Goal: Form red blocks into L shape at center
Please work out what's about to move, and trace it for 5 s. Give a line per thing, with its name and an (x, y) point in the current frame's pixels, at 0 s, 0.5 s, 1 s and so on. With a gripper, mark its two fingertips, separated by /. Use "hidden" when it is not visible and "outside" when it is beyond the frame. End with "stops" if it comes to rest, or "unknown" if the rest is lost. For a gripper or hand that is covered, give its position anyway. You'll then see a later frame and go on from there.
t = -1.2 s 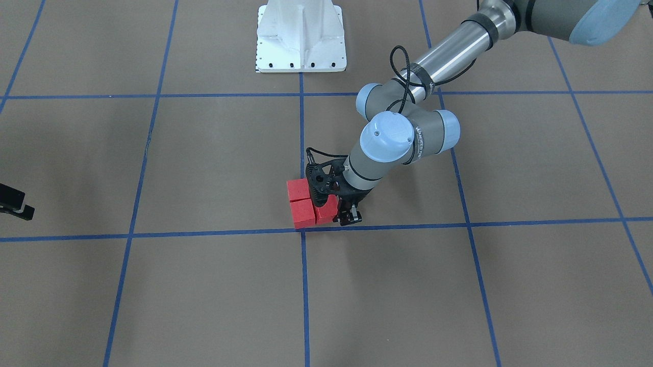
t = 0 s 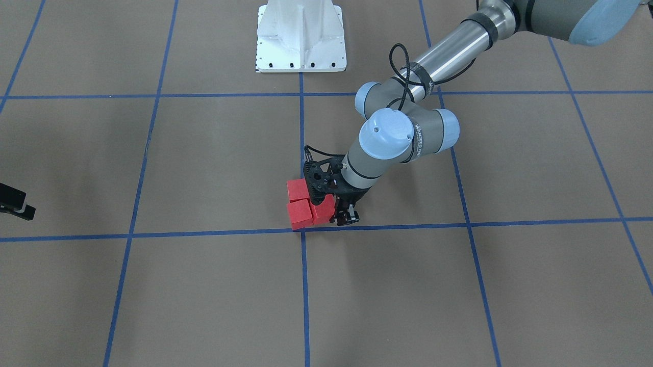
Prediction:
robot's left gripper: (333, 220)/(327, 200) (323, 221)/(318, 197) (322, 221)/(317, 196) (322, 225)/(316, 196) (367, 247)/(352, 211) (514, 257)/(475, 230) (589, 234)/(544, 213) outside/(622, 194) outside outside outside
robot's right gripper: (31, 215)/outside (31, 216)/outside (32, 216)/outside (33, 216)/outside (28, 216)/outside (17, 216)/outside outside outside outside outside outside

